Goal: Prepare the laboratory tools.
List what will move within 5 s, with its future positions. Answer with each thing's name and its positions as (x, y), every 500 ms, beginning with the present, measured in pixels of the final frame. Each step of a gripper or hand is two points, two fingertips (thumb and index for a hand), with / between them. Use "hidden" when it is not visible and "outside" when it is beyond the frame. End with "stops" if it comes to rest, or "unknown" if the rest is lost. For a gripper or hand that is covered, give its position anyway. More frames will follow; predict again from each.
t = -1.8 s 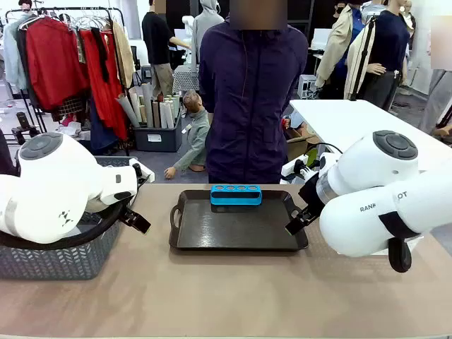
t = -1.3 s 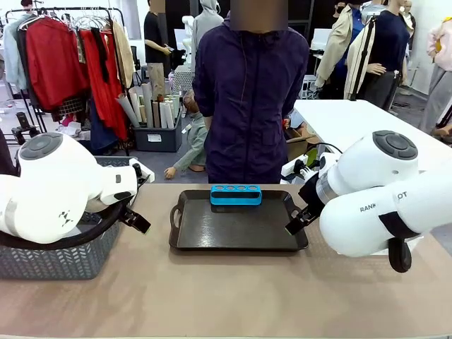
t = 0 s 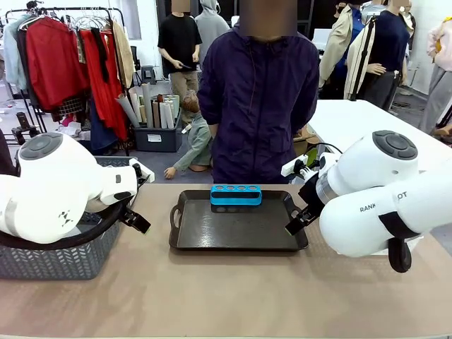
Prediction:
hand on the left: outside outside outside outside outside outside (205, 186)/(200, 194) (211, 187)/(207, 195) stops
robot's left gripper: (146, 231)/(123, 216) (152, 235)/(131, 218) (163, 234)/(145, 214) (164, 234)/(145, 214) (168, 234)/(149, 214) (172, 225)/(157, 202) (156, 203)/(145, 176) (142, 192)/(133, 165) (145, 194)/(136, 166) (145, 194)/(136, 167) (152, 192)/(149, 169)
robot's right gripper: (313, 214)/(291, 231) (309, 204)/(288, 220) (309, 204)/(288, 220) (304, 192)/(283, 206) (297, 197)/(277, 211) (291, 196)/(273, 210) (296, 173)/(281, 189) (313, 152)/(299, 167) (310, 155)/(296, 170) stops

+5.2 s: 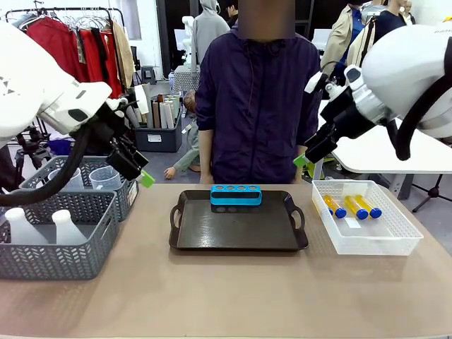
blue-capped test tube with yellow liquid: (334, 206) (334, 206) (334, 206) (334, 206) (334, 206) (334, 206) (333, 206) (330, 191) (302, 145) (257, 89) (244, 46)
hand on the right: (295, 189)/(299, 196) (293, 189)/(297, 196) (289, 189)/(294, 196) (287, 189)/(291, 196) (294, 179)/(300, 185) (315, 176)/(323, 180) (333, 198)/(343, 203) (329, 189)/(342, 194) (301, 137)/(308, 137) (263, 76)/(258, 75) (253, 29)/(247, 36)
robot's left gripper: (150, 183)/(146, 163) (156, 155)/(149, 137) (158, 144)/(150, 127) (158, 145)/(150, 128) (158, 145)/(150, 128) (158, 145)/(150, 128) (158, 145)/(150, 128) (155, 146)/(147, 129) (142, 140)/(132, 124) (102, 154)/(89, 141) (90, 168)/(72, 157)
robot's right gripper: (309, 147)/(298, 163) (327, 127)/(319, 142) (340, 124)/(333, 137) stops

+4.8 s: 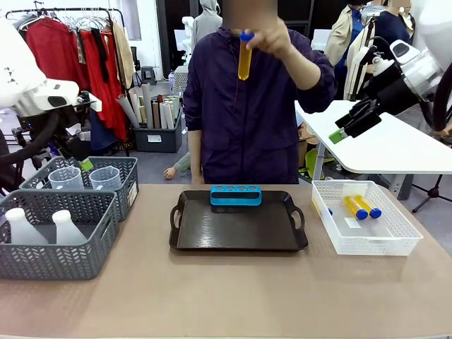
blue-capped test tube with yellow liquid: (245, 55) (243, 32) (242, 21) (245, 65) (247, 106) (250, 140) (252, 174) (254, 188) stops
clear measuring cup with handle: (67, 186) (67, 186) (67, 186) (67, 186) (67, 186) (67, 186) (67, 186) (68, 185) (73, 178) (74, 144) (81, 104)
hand on the left: (203, 189)/(199, 196) (203, 189)/(199, 197) (203, 189)/(199, 197) (204, 188)/(200, 196) (206, 187)/(201, 195) (209, 184)/(205, 192) (213, 181)/(210, 189) (216, 181)/(212, 188) (215, 183)/(211, 190) (211, 183)/(206, 191) (208, 183)/(203, 191)
hand on the right: (253, 37)/(248, 46) (252, 16)/(247, 20) (252, 9)/(246, 8) (252, 52)/(247, 50) (252, 93)/(247, 90) (253, 128)/(247, 125) (254, 163)/(246, 160) (274, 167)/(264, 164) (282, 168)/(281, 168) (285, 181)/(289, 186) (287, 186)/(290, 193)
robot's left gripper: (87, 168)/(71, 156) (90, 168)/(72, 157) (68, 174)/(41, 165) (70, 180)/(42, 176) (71, 181)/(45, 179) (74, 187)/(49, 185) (70, 193)/(51, 191) (62, 193)/(57, 192) (63, 189)/(59, 188) (62, 146)/(58, 145) (67, 107)/(63, 106)

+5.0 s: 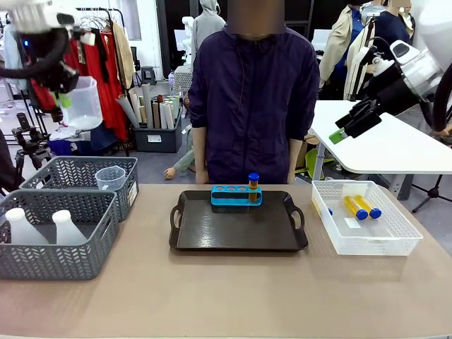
blue-capped test tube with yellow liquid: (324, 208) (324, 208) (324, 208) (326, 208) (333, 194) (318, 139) (276, 76) (257, 38) (245, 14) (243, 5) (244, 3)
clear measuring cup with handle: (81, 104) (83, 80) (86, 80) (118, 89) (172, 107) (222, 130) (234, 137) (250, 154) (262, 176) (264, 196) (263, 207)
hand on the right: (287, 186)/(290, 193) (287, 185)/(291, 192) (314, 187)/(320, 191) (327, 199)/(337, 204) (330, 192)/(345, 194) (312, 130)/(327, 132) (276, 68)/(278, 59) (263, 25)/(257, 17) outside outside outside
robot's left gripper: (67, 107)/(63, 106) (68, 75)/(64, 73) (70, 76)/(65, 75) (98, 91)/(94, 89) (160, 111)/(157, 109) (206, 132)/(204, 130) (216, 138)/(215, 136) (222, 146)/(221, 143) (248, 175)/(247, 173) (248, 194)/(247, 192) (247, 203)/(246, 201)

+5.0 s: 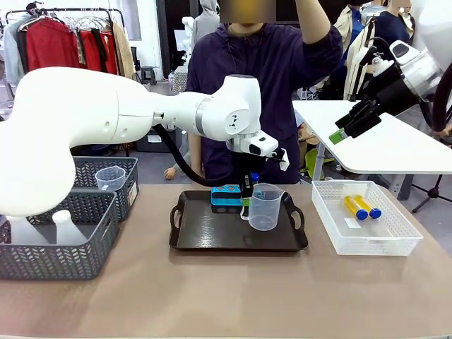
blue-capped test tube with yellow liquid: (244, 3) (244, 4) (239, 40) hidden (242, 177) (242, 180) (242, 184) stops
blue-capped test tube with yellow liquid: (356, 208) (356, 208) (356, 208) (356, 208) (356, 208) (356, 208) (356, 208) (356, 208) (356, 208) (356, 208) (317, 160)
hand on the left: (204, 186)/(200, 194) (204, 187)/(200, 195) (204, 187)/(200, 195) (205, 187)/(200, 194) (206, 184)/(201, 192) (208, 182)/(204, 190) (211, 181)/(208, 188) (213, 182)/(210, 189) (213, 183)/(209, 190) (208, 181)/(204, 189) (207, 183)/(202, 191)
hand on the right: outside outside (241, 34)/(235, 42) (242, 86)/(236, 87) (245, 148)/(240, 144) (260, 170)/(258, 169) (282, 178)/(285, 181) (297, 183)/(302, 189) (307, 165)/(312, 174) (350, 206)/(366, 207) (313, 157)/(325, 153)
robot's left gripper: (247, 203)/(246, 201) (245, 208)/(245, 205) (245, 210)/(244, 203) (244, 204)/(241, 190) (242, 191)/(238, 175) (224, 167)/(217, 152) (186, 140)/(173, 128) (132, 136)/(110, 127) (125, 140)/(102, 131) (122, 139)/(99, 130) (84, 146)/(56, 140)

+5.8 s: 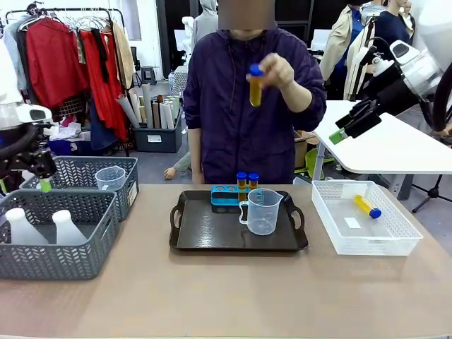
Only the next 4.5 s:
blue-capped test tube with yellow liquid: (256, 85) (246, 27) (244, 3) (243, 9) (238, 45) (235, 110) (232, 174) (231, 187) stops
white plastic conical flask: (25, 234) (25, 234) (25, 234) (25, 234) (25, 234) (25, 234) (25, 234) (23, 234) (20, 230) (17, 224)
hand on the left: (204, 186)/(200, 194) (204, 188)/(200, 196) (204, 189)/(200, 196) (205, 188)/(201, 196) (206, 188)/(201, 196) (206, 185)/(203, 192) (207, 181)/(204, 189) (211, 180)/(207, 188) (214, 182)/(210, 190) (214, 184)/(210, 192)
hand on the right: (256, 78)/(259, 67) (257, 16)/(248, 23) (263, 1)/(254, 0) outside (242, 30)/(234, 30) (238, 97)/(231, 96) (235, 163)/(229, 163) (256, 178)/(249, 175) (282, 182)/(279, 182) (295, 187)/(299, 194)
robot's left gripper: (48, 189)/(14, 189) (30, 194)/outside (30, 197)/outside (40, 195)/(7, 192) (38, 204)/(4, 201) (31, 212)/outside (29, 217)/outside (21, 221)/(6, 220) (21, 220)/(6, 219) (9, 193)/outside

